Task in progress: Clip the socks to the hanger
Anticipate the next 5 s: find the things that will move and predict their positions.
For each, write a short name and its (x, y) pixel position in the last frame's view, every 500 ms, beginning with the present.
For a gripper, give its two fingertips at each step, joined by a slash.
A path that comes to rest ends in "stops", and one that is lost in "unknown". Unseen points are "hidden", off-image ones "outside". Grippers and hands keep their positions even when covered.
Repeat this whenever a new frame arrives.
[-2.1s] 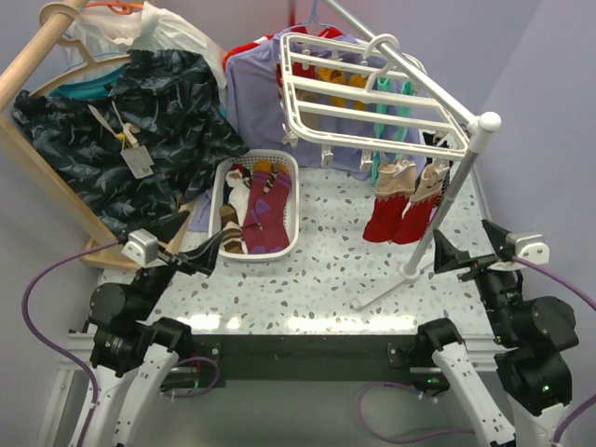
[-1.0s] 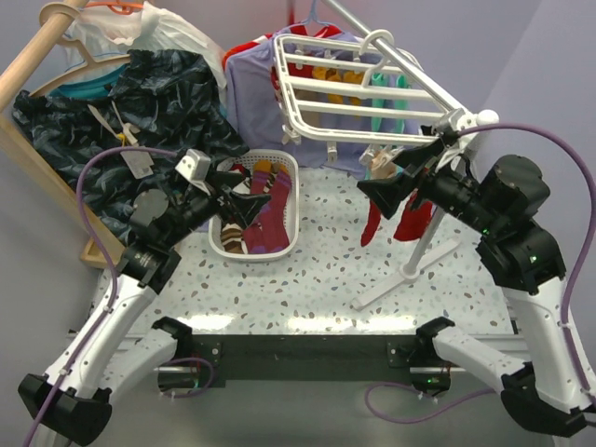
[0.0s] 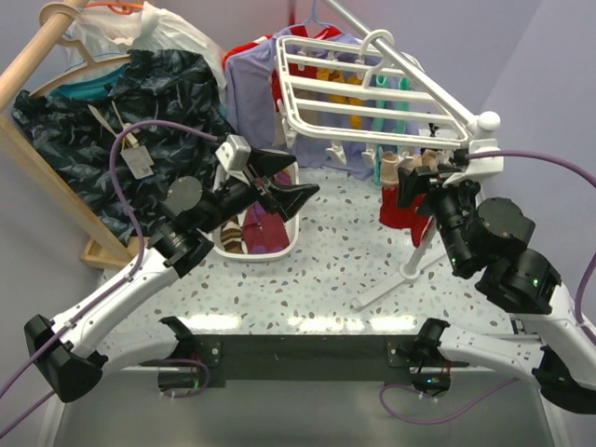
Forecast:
robot's left gripper: (295, 157)/(317, 184) (321, 149)/(345, 180) (338, 147)/(361, 178) (340, 150)/(364, 181) (340, 152)/(364, 184) (347, 168)/(368, 205) (362, 166)/(381, 204) (371, 144)/(390, 178) (380, 146)/(392, 167) (384, 153)/(388, 160) (381, 159)/(385, 166)
robot's right gripper: (401, 166)/(438, 163) (410, 177)/(446, 172) (385, 191)/(415, 172) (375, 162)/(402, 151) (383, 148)/(402, 142) (398, 144)/(405, 143) (404, 143)/(405, 143) (404, 140)/(405, 140) (390, 150)/(391, 150) (387, 153)/(393, 152) (368, 164)/(392, 155)

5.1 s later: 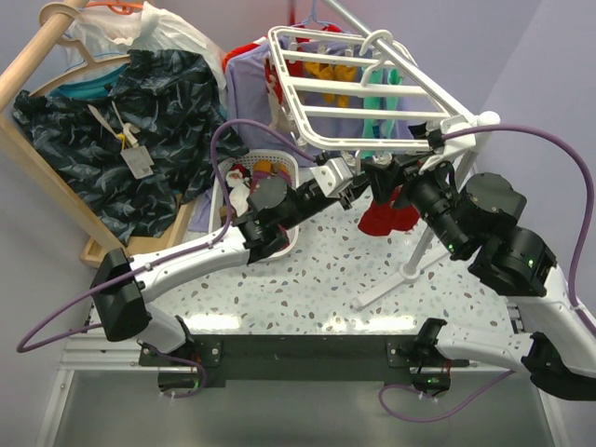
robot's left gripper: (380, 160)/(384, 166) (379, 161)/(383, 168) (380, 161)/(384, 167) (371, 157)/(385, 177) (313, 199)/(339, 225) (231, 189)/(258, 189) (264, 175)/(282, 176) (274, 182)/(289, 183) (279, 186)/(281, 187) (278, 190)/(279, 190) (259, 174)/(259, 174)
robot's right gripper: (367, 163)/(391, 154) (366, 159)/(391, 152) (366, 153)/(383, 148) (375, 150)/(382, 148) (375, 154)/(382, 152) (376, 156)/(383, 154) (378, 156)/(385, 154) (379, 157)/(386, 155) (381, 158)/(388, 156) stops

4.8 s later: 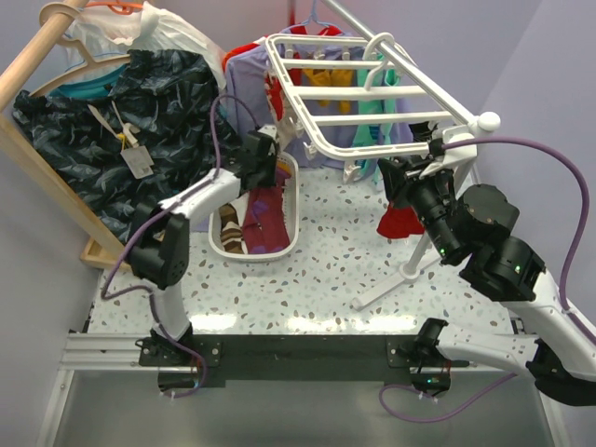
maroon sock with orange cuff: (273, 209) (262, 229) (258, 233) (258, 231) (259, 220) (291, 209) (336, 223) (344, 212) (347, 219) (347, 217) (355, 211)
robot's left gripper: (270, 179)/(270, 179) (237, 232)/(243, 233) (237, 206)/(252, 207) (243, 217)/(244, 217) (237, 192)/(237, 192) (297, 182)/(297, 182) (334, 192)/(334, 192) (346, 194)/(346, 194) (350, 190)/(350, 190) (350, 188)/(350, 188) (358, 185)/(358, 185)
robot's right gripper: (384, 158)/(390, 156) (384, 160)/(391, 158) (382, 161)/(388, 159) (381, 162)/(388, 160) (378, 163)/(385, 161) (367, 164)/(374, 162) (364, 165)/(370, 163) (362, 166)/(368, 163) stops

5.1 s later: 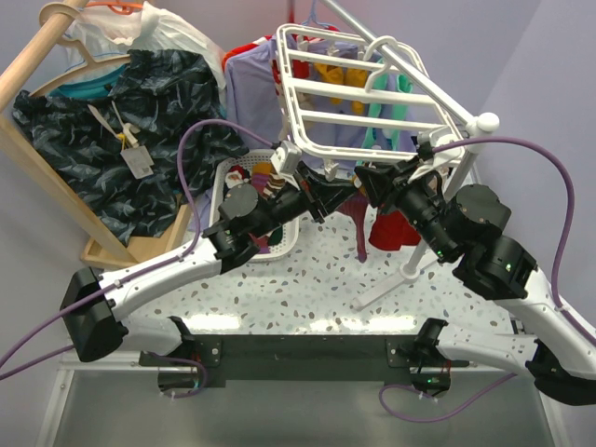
maroon sock with orange cuff: (356, 210) (358, 219) (366, 216) (373, 218) (373, 219) (372, 219) (378, 218) (385, 215) (394, 214) (401, 213) (396, 213)
robot's left gripper: (358, 185)/(358, 185) (355, 181)/(360, 187) (333, 169)/(351, 196) (341, 161)/(356, 182) (354, 169)/(356, 172) (358, 172)/(360, 175) (361, 176)/(363, 179) (352, 171)/(368, 191) (355, 163)/(373, 192) stops
robot's right gripper: (359, 166)/(365, 163) (360, 171)/(380, 163) (376, 169)/(398, 164) (380, 171)/(404, 166) (378, 189)/(401, 178) (342, 185)/(363, 170) (357, 164)/(377, 156) (374, 161)/(383, 158) (382, 164)/(396, 160) (391, 164)/(411, 159) (394, 162)/(409, 158)

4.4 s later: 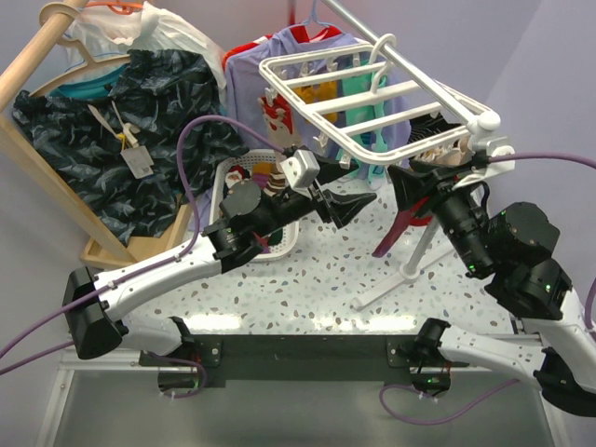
maroon sock with orange cuff: (401, 213) (396, 213) (391, 213) (389, 215) (386, 215) (386, 216) (381, 216) (375, 217) (380, 217) (382, 217) (385, 215)
robot's left gripper: (358, 165)/(375, 193) (357, 164)/(374, 191) (360, 164)/(377, 194) (359, 189)/(373, 218) (356, 180)/(368, 205) (360, 162)/(372, 182) (370, 164)/(376, 174) (371, 166)/(376, 172) (371, 169)/(377, 176) (368, 170)/(374, 177) (361, 168)/(374, 189)
robot's right gripper: (390, 165)/(410, 160) (395, 161)/(410, 158) (390, 162)/(403, 159) (389, 162)/(402, 158) (389, 162)/(402, 159) (390, 163)/(403, 160) (382, 166)/(397, 161) (368, 171)/(384, 163) (365, 164)/(380, 158) (370, 165)/(374, 163) (379, 164)/(382, 163)

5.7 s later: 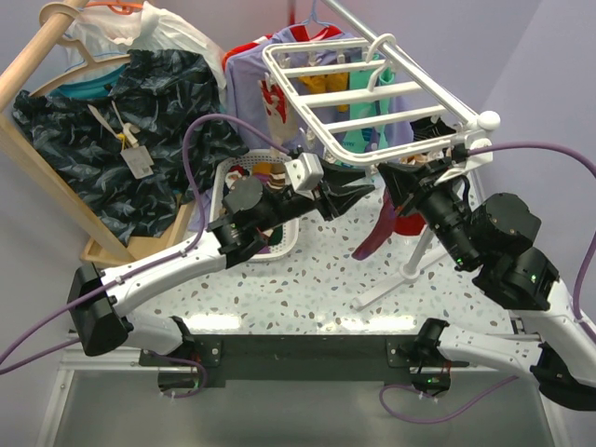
robot's left gripper: (368, 173)/(374, 185) (368, 169)/(374, 179) (372, 172)/(375, 177) (372, 174)/(376, 179) (372, 175)/(376, 181) (334, 181)/(359, 209) (260, 203)/(291, 213) (243, 174)/(262, 175) (254, 180)/(265, 180) (253, 177)/(260, 178) (251, 170)/(253, 170)
robot's right gripper: (381, 162)/(381, 162) (376, 163)/(376, 163) (371, 169)/(385, 164) (355, 171)/(374, 162) (370, 163)/(375, 161) stops

